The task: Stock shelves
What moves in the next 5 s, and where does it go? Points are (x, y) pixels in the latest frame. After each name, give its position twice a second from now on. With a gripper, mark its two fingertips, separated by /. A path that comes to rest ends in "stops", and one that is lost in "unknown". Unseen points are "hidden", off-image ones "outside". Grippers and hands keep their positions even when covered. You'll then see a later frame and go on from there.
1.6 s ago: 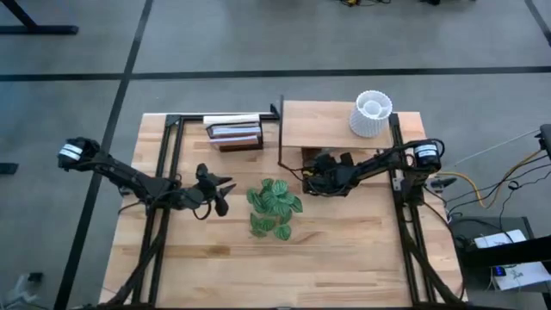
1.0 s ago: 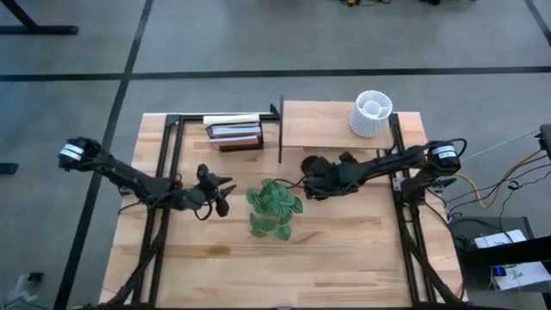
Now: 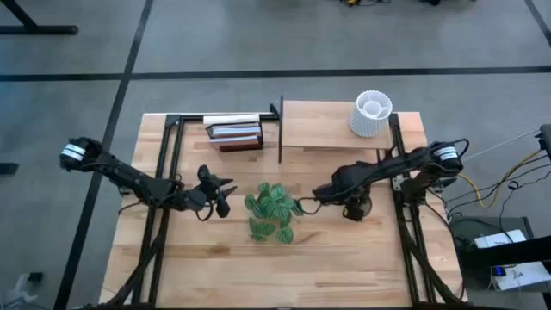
black mesh cup: (358, 203) (371, 207) (377, 209) stops
left gripper: (234, 180)/(238, 186) (234, 180)/(238, 186) (234, 180)/(238, 186) (234, 180)/(238, 186) (234, 180)/(238, 186) (234, 180)/(238, 186) (234, 180)/(238, 186) (234, 180)/(238, 186) (236, 185)/(239, 191) (238, 196)/(241, 203) (243, 208)/(244, 214)
right gripper: (353, 201)/(357, 199) (365, 204)/(370, 202) (372, 205)/(376, 203) (370, 203)/(375, 201) (368, 203)/(377, 199) (366, 199)/(376, 195) (363, 191)/(373, 186) (360, 181)/(370, 176) (358, 168)/(368, 163) (358, 151)/(368, 146) (359, 129)/(368, 126)

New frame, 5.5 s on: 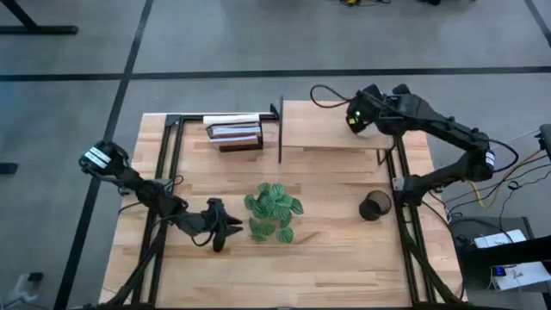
white ribbed organizer: (371, 114) (371, 114) (371, 114) (373, 117) (374, 117) (373, 120) (371, 118) (372, 112) (373, 106) (353, 121) (343, 142)
left gripper: (243, 222)/(244, 229) (243, 220)/(243, 227) (239, 201)/(241, 208) stops
right gripper: (364, 113)/(374, 110) (369, 102)/(379, 101) (366, 105)/(375, 103) (369, 108)/(377, 106) (372, 107)/(378, 105) (372, 111)/(376, 109) (370, 109)/(375, 107) (371, 105)/(375, 103) (371, 100)/(375, 98) (353, 117)/(357, 115) (343, 138)/(348, 136)

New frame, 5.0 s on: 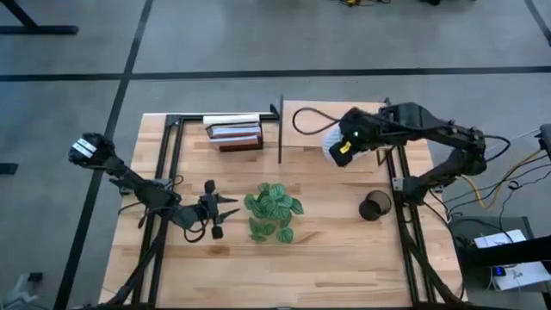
black mesh cup: (375, 206) (375, 206) (375, 206) (375, 206) (376, 206) (380, 210) (382, 212) stops
white ribbed organizer: (343, 142) (342, 172) (340, 179) (345, 180) (353, 184) (359, 186) (365, 188) (367, 189) stops
left gripper: (238, 201)/(240, 208) (240, 190)/(242, 198) stops
right gripper: (343, 138)/(348, 136) (340, 169)/(344, 168) (336, 179)/(340, 178) (341, 182)/(345, 180) (348, 185)/(353, 183) (355, 186)/(359, 184) (361, 187)/(365, 186) stops

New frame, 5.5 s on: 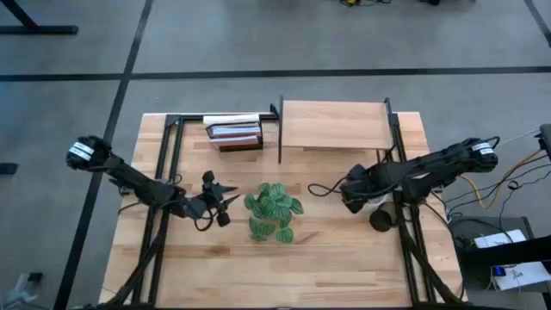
left gripper: (238, 188)/(241, 195) (238, 188)/(241, 195) (238, 188)/(241, 195) (238, 180)/(241, 188) (239, 165)/(243, 175) (241, 149)/(245, 158) (235, 139)/(238, 148) (234, 136)/(235, 145) (235, 136)/(236, 142) (233, 136)/(234, 140) (230, 134)/(231, 137)
right gripper: (362, 191)/(370, 187) (357, 185)/(366, 180) (346, 170)/(354, 165) (323, 168)/(331, 163) (307, 175)/(315, 170) (302, 179)/(311, 174) stops

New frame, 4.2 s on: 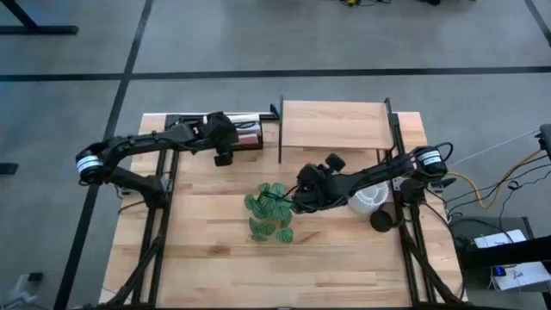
pink notebook: (235, 141) (233, 140) (232, 139) (225, 162) (216, 191) (208, 220) (212, 204) (210, 201) (209, 202) stops
left gripper: (235, 137)/(236, 141) (232, 135)/(233, 139) (230, 133)/(230, 137) (223, 154)/(223, 157) (215, 180)/(215, 184) (207, 207)/(208, 210) (212, 195)/(213, 198) (210, 193)/(211, 196) (209, 191)/(210, 197) (209, 190)/(210, 198) (219, 184)/(220, 193)

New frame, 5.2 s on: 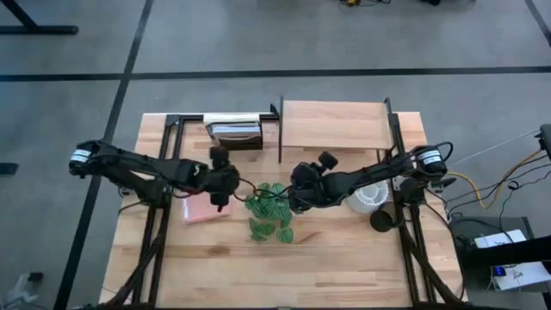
left gripper: (226, 180)/(227, 189) (230, 152)/(231, 162) (234, 133)/(235, 143) (235, 133)/(236, 142) (236, 132)/(238, 141) (235, 131)/(237, 141) (236, 130)/(237, 140) (236, 130)/(238, 139) (236, 129)/(238, 139) (236, 133)/(238, 139) (235, 136)/(236, 142)

